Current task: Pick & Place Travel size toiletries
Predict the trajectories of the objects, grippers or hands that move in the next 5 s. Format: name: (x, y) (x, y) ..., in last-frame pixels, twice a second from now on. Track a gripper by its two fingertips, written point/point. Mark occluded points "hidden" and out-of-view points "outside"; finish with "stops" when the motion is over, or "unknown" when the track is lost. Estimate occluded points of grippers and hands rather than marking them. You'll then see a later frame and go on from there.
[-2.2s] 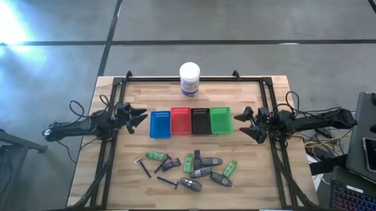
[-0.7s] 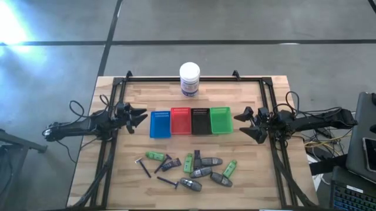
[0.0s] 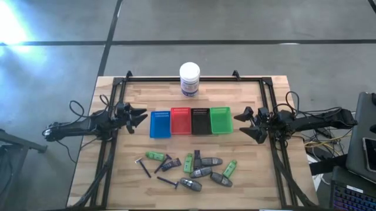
robot's right gripper: (239, 129)/(233, 118) (239, 129)/(233, 118) (239, 129)/(233, 118) (239, 128)/(234, 117) (240, 120)/(233, 117) (245, 109)/(236, 111) (221, 128)/(226, 132) (221, 156)/(234, 158) (225, 167)/(237, 170) (226, 169)/(238, 171) (228, 170)/(235, 171)

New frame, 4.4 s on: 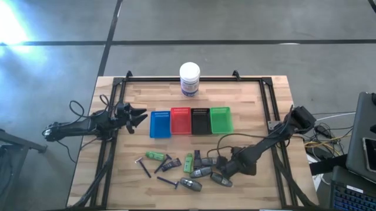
small green bottle: hidden hidden hidden (209, 127) (204, 122) stops
robot's right gripper: (226, 169)/(238, 171) (228, 170)/(236, 171) (223, 163)/(227, 163) (204, 127)/(208, 127) (199, 123)/(203, 122) (194, 120)/(202, 119) (209, 160)/(213, 149) (214, 165)/(214, 154) (208, 168)/(208, 155) (210, 166)/(210, 158) (216, 150)/(222, 145)

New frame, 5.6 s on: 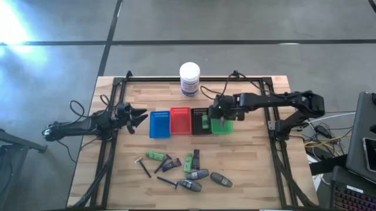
gray roll-on deodorant: (221, 179) (221, 179) (221, 179) (221, 179) hidden hidden hidden hidden hidden (240, 161) (235, 159)
robot's right gripper: (215, 118)/(222, 118) (211, 122)/(221, 122) (215, 149)/(221, 140) (217, 190)/(220, 177) (216, 187)/(219, 173) (215, 188)/(218, 174) (215, 187)/(217, 177) (217, 182)/(221, 175) (222, 143)/(229, 142) (232, 164)/(233, 156) (230, 166)/(227, 158)

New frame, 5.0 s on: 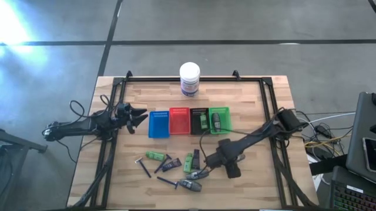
gray roll-on deodorant: (235, 159) hidden hidden hidden (233, 159) (232, 158) (231, 158) (231, 158) (230, 157) hidden (226, 119)
robot's right gripper: (230, 166)/(227, 158) (226, 171)/(225, 159) (218, 163)/(230, 167) (216, 159)/(226, 164) (216, 160)/(228, 167) (220, 161)/(231, 167) (226, 159)/(235, 163) (227, 160)/(236, 161) (225, 158)/(233, 157) (221, 132)/(229, 132) (220, 120)/(228, 119)

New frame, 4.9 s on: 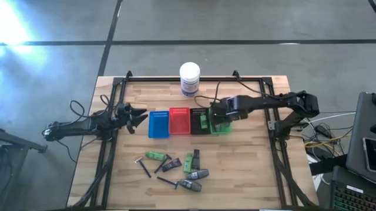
gray roll-on deodorant: (198, 174) (198, 174) hidden hidden hidden hidden hidden hidden hidden (229, 122) (222, 121)
robot's right gripper: (220, 119)/(228, 118) (221, 122)/(230, 121) (209, 127)/(220, 122) (203, 175)/(207, 162) (200, 184)/(199, 168) (201, 186)/(199, 172) (201, 183)/(201, 174) (210, 178)/(215, 170) (225, 140)/(233, 140) (218, 119)/(225, 120) (211, 121)/(220, 121)

